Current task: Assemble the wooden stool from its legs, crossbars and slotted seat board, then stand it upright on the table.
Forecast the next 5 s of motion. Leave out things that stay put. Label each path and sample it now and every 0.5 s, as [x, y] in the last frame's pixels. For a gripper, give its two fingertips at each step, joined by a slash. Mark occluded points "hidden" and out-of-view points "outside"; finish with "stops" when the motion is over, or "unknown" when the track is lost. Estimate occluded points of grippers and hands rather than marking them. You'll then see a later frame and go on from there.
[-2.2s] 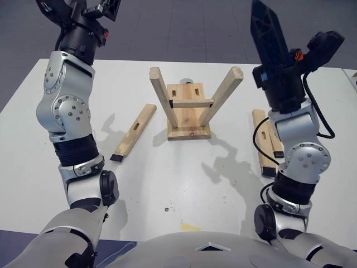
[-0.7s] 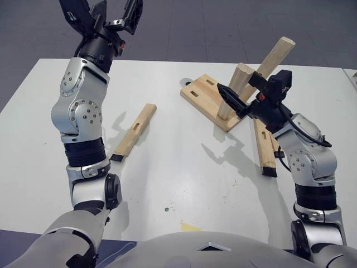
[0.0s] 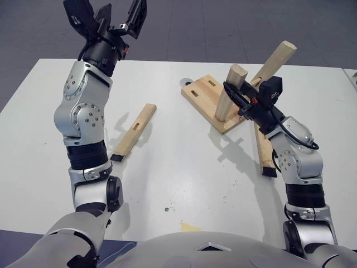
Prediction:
wooden stool seat with attached legs: [229, 94] [218, 106] [212, 104] [211, 103] [208, 93] [209, 94] [214, 92] [215, 92] [214, 97] [218, 104] [229, 101]
left gripper: [110, 4]/[143, 0] [114, 3]/[148, 0] [119, 4]/[153, 0] [120, 5]/[155, 1] [120, 6]/[155, 2] [122, 7]/[155, 3] [124, 10]/[157, 5] [126, 13]/[159, 9] [126, 17]/[159, 13] [123, 20]/[156, 16] [124, 21]/[156, 18]
right gripper: [224, 83]/[241, 80] [227, 100]/[246, 93] [229, 105]/[249, 95] [282, 0]/[294, 15] [230, 48]/[252, 45] [204, 81]/[223, 77] [212, 80]/[236, 76] [201, 100]/[227, 90] [196, 133]/[217, 114] [213, 154]/[226, 131] [234, 130]/[256, 114]

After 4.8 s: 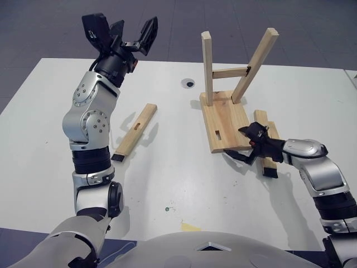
wooden stool seat with attached legs: [229, 102] [229, 101] [227, 99] [226, 98] [222, 97] stops
short wooden crossbar: [275, 139] [275, 139] [275, 139] [275, 139] [275, 138] [273, 139] [273, 138] [281, 141] [285, 139] [288, 135] [304, 115]
left gripper: [123, 21]/[156, 17] [124, 22]/[157, 19] [126, 23]/[158, 21] [127, 23]/[159, 21] [119, 26]/[151, 23] [116, 30]/[148, 28] [119, 32]/[151, 30] [121, 33]/[153, 31] [122, 35]/[154, 33] [123, 36]/[154, 35] [120, 34]/[151, 31]
right gripper: [224, 150]/[239, 130] [249, 99]/[282, 92] [247, 83]/[283, 77] [240, 76]/[275, 70] [283, 97]/[313, 98] [278, 138]/[305, 135] [268, 143]/[294, 138] [274, 145]/[299, 142] [279, 142]/[298, 141] [282, 139]/[296, 140] [297, 120]/[312, 122]

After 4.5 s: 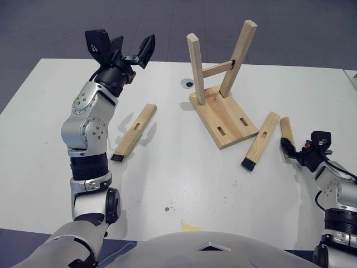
short wooden crossbar: [288, 135] [304, 115] [320, 96] [272, 62] [216, 48] [198, 50] [177, 59] [148, 77] [119, 94] [124, 108] [125, 110]
left gripper: [123, 36]/[154, 35] [120, 34]/[151, 31] [118, 31]/[149, 27] [151, 18]/[171, 14] [186, 14]/[200, 10] [194, 18]/[209, 14] [175, 33]/[187, 30] [142, 56]/[153, 53] [109, 79]/[118, 76] [114, 93]/[123, 91] [115, 97]/[124, 95]
right gripper: [282, 139]/[296, 140] [297, 120]/[312, 122] [312, 102]/[327, 104] [266, 73]/[281, 68] [212, 62]/[228, 53] [195, 65]/[210, 56] [197, 68]/[217, 56] [205, 73]/[234, 56] [213, 78]/[252, 56] [213, 79]/[252, 58] [211, 80]/[249, 59]

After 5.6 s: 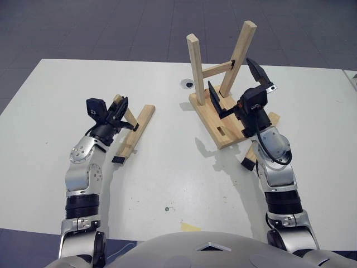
slotted wooden leg: [134, 133] [133, 133] [133, 132] [133, 132] [133, 132] [133, 133] [133, 133] [133, 133] [134, 133] [134, 133] [142, 133]
short wooden crossbar: [126, 113] [124, 111] [127, 111] [129, 112] [129, 112] [128, 112] [128, 112] [129, 112] [130, 113] [132, 113] [138, 116]
left gripper: [118, 99]/[127, 98] [114, 94]/[125, 94] [96, 40]/[119, 41] [106, 36]/[135, 41] [115, 52]/[145, 59] [107, 44]/[139, 51] [99, 35]/[133, 42] [102, 53]/[135, 62] [114, 89]/[142, 101] [126, 125]/[148, 140] [130, 133]/[143, 143]
right gripper: [209, 81]/[247, 58] [208, 80]/[246, 56] [207, 79]/[245, 55] [205, 79]/[243, 56] [204, 79]/[242, 56] [203, 79]/[241, 56] [203, 79]/[241, 57] [202, 81]/[241, 58] [202, 83]/[240, 61] stops

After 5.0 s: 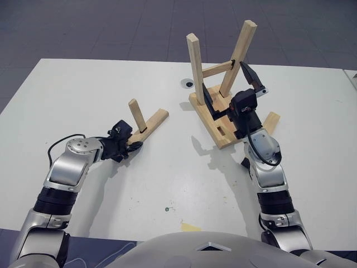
slotted wooden leg: [142, 133] [114, 14] [216, 54] [223, 64] [226, 66] [253, 79] [279, 93] [288, 91] [285, 86] [282, 85] [281, 84]
short wooden crossbar: [138, 116] [102, 1] [186, 50] [195, 66] [199, 69] [226, 84] [252, 100] [262, 95] [259, 96] [257, 97] [255, 97]
left gripper: [130, 133]/[143, 143] [100, 20]/[123, 28] [183, 63]/[197, 82] [187, 75]/[201, 92] [189, 76]/[203, 94] [158, 58]/[182, 75] [128, 39]/[162, 56] [132, 40]/[166, 59] [136, 44]/[169, 62] [138, 46]/[171, 65] [140, 48]/[172, 66]
right gripper: [202, 83]/[240, 61] [219, 59]/[258, 48] [212, 27]/[222, 36] [236, 15]/[243, 27] [245, 23]/[249, 32] [267, 43]/[274, 48] [290, 62]/[300, 63] [300, 60]/[311, 61] [290, 58]/[301, 57] [285, 57]/[296, 55] [281, 56]/[293, 55]

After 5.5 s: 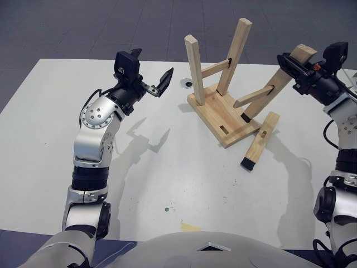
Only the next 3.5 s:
slotted wooden leg: [279, 83] [269, 89] [262, 94] [264, 93] [267, 93] stops
short wooden crossbar: [254, 97] [241, 99] [232, 99] [233, 99] [235, 99] stops
left gripper: [142, 49]/[173, 68] [143, 52]/[175, 71] [145, 54]/[176, 73] [146, 54]/[177, 73] [153, 61]/[183, 80] [152, 64]/[181, 83] stops
right gripper: [278, 56]/[289, 54] [270, 64]/[281, 63] [266, 69]/[276, 70] [256, 73]/[270, 77] outside [247, 128]/[275, 129] [255, 130]/[275, 132] [253, 134]/[273, 137]

